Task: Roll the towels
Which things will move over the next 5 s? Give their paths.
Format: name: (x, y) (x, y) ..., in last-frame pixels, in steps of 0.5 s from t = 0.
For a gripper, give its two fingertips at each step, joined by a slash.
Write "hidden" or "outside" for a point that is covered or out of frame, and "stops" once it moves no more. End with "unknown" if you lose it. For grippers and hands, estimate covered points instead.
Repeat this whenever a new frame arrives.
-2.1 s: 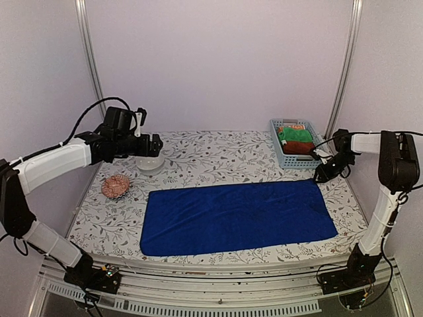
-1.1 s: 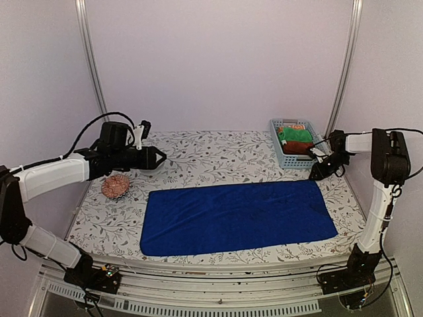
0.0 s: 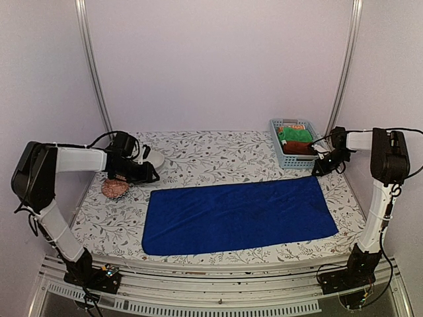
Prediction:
blue towel: (238, 216) (238, 216) (238, 216) (238, 216) (238, 216) (239, 215) (239, 204) (239, 203) (239, 207) (239, 213) (239, 216)
robot's left gripper: (151, 180)/(159, 179) (147, 189)/(153, 188) (149, 190)/(154, 190) (149, 191)/(154, 192) (153, 190)/(154, 190) (152, 186)/(152, 186) (148, 174)/(148, 174) (148, 174)/(148, 174) (146, 182)/(146, 182) (146, 192)/(146, 192) (145, 199)/(145, 199)
robot's right gripper: (313, 174)/(314, 174) (313, 174)/(314, 174) (313, 174)/(314, 174) (313, 174)/(314, 174) (313, 174)/(314, 174) (314, 170)/(314, 170) (317, 158)/(317, 158) (318, 158)/(319, 158) (324, 166)/(324, 166) (328, 179)/(329, 178) (334, 186)/(335, 186)

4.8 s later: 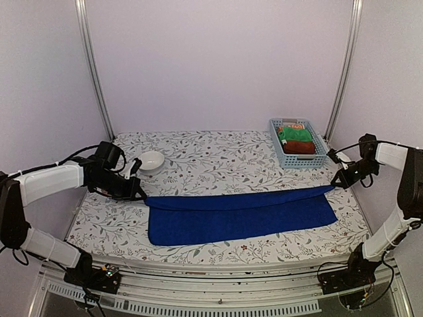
robot's left gripper: (146, 197)/(146, 197) (144, 205)/(144, 205) (144, 215)/(144, 215) (145, 222)/(145, 222) (144, 231)/(145, 231) (141, 215)/(146, 215) (141, 217)/(144, 217) (130, 238)/(134, 238) (160, 208)/(161, 208) (163, 212)/(164, 212) (162, 202)/(165, 203)
robot's right gripper: (332, 183)/(333, 183) (334, 194)/(335, 194) (336, 202)/(337, 201) (339, 205)/(340, 204) (337, 217)/(338, 216) (340, 202)/(344, 198) (328, 201)/(332, 197) (296, 196)/(299, 192) (300, 192)/(304, 189) (313, 197)/(317, 195) (314, 189)/(319, 186)

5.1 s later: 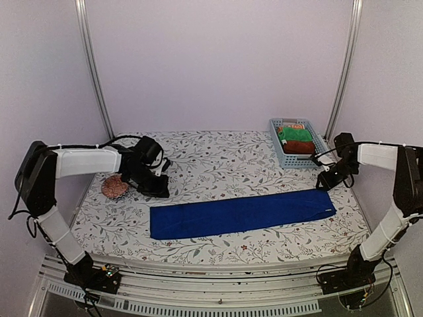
blue towel: (241, 214) (241, 214) (242, 214) (242, 214) (242, 214) (242, 214) (243, 214) (248, 214) (268, 212) (264, 212) (254, 213)
robot's left gripper: (166, 197)/(169, 197) (171, 215)/(173, 215) (168, 216)/(170, 217) (171, 207)/(175, 208) stops
robot's right gripper: (317, 188)/(323, 185) (325, 217)/(329, 213) (331, 203)/(336, 199) (328, 200)/(333, 197) (328, 203)/(333, 200) (328, 202)/(334, 201) (330, 201)/(332, 200) (335, 202)/(336, 202) (354, 189)/(355, 189) (336, 183)/(336, 183) (305, 188)/(305, 188)

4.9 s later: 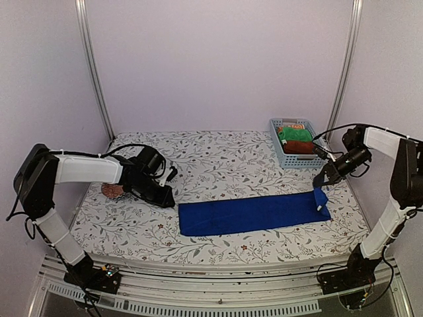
blue towel: (256, 213) (248, 213) (241, 213) (235, 215) (231, 215) stops
robot's left gripper: (171, 204)/(174, 205) (171, 206)/(175, 207) (173, 210)/(177, 211) (174, 219)/(177, 219) (176, 221)/(177, 221) (177, 221)/(178, 221) (177, 221)/(178, 221) (169, 212)/(173, 212) (174, 195)/(183, 195) (179, 197)/(186, 197) (185, 198)/(188, 198)
robot's right gripper: (315, 185)/(315, 185) (280, 189)/(280, 189) (246, 192)/(246, 192) (218, 201)/(218, 201) (201, 203)/(201, 203) (192, 204)/(192, 204) (187, 210)/(187, 210) (189, 206)/(194, 205) (251, 185)/(254, 184) (265, 191)/(269, 190) (266, 192)/(268, 190)

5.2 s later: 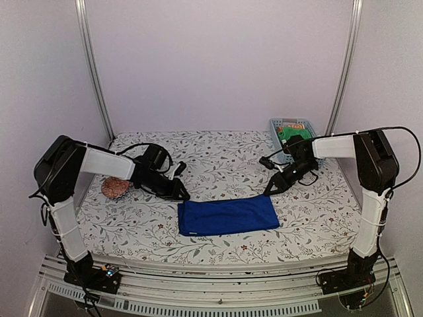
robot's left gripper: (185, 198)/(189, 198) (186, 199)/(186, 199) (180, 196)/(180, 196) (175, 200)/(180, 200) (171, 209)/(177, 208) (180, 226)/(186, 226) (184, 228)/(185, 228) (179, 231)/(183, 231) (178, 211)/(186, 212) (200, 216)/(206, 217) (199, 214)/(205, 216)
robot's right gripper: (265, 194)/(268, 193) (264, 200)/(267, 198) (264, 200)/(267, 199) (264, 200)/(267, 199) (264, 200)/(267, 199) (264, 200)/(267, 199) (264, 200)/(267, 199) (264, 200)/(267, 199) (264, 187)/(268, 184) (263, 197)/(266, 194) (266, 203)/(267, 202)

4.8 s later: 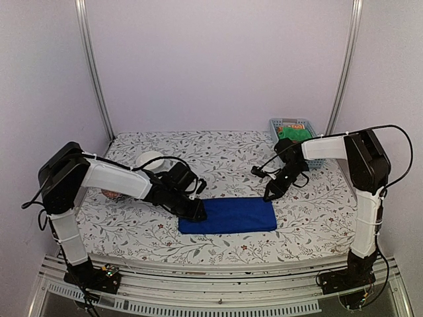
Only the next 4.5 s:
blue towel: (227, 215) (228, 214) (227, 213) (225, 213) (224, 213) (224, 213) (227, 207) (229, 204) (232, 207) (233, 209)
robot's left gripper: (199, 216)/(205, 217) (199, 205)/(205, 207) (212, 186)/(221, 190) (175, 134)/(199, 144) (159, 163)/(183, 174) (164, 170)/(184, 177) (195, 200)/(209, 211) (198, 214)/(206, 219) (213, 236)/(217, 238) (213, 238)/(219, 243)
robot's right gripper: (265, 201)/(267, 199) (269, 211)/(270, 210) (264, 250)/(264, 246) (259, 175)/(264, 157) (229, 177)/(232, 171) (217, 186)/(221, 184) (232, 179)/(238, 177) (252, 189)/(255, 184) (257, 203)/(259, 199) (252, 212)/(253, 210)

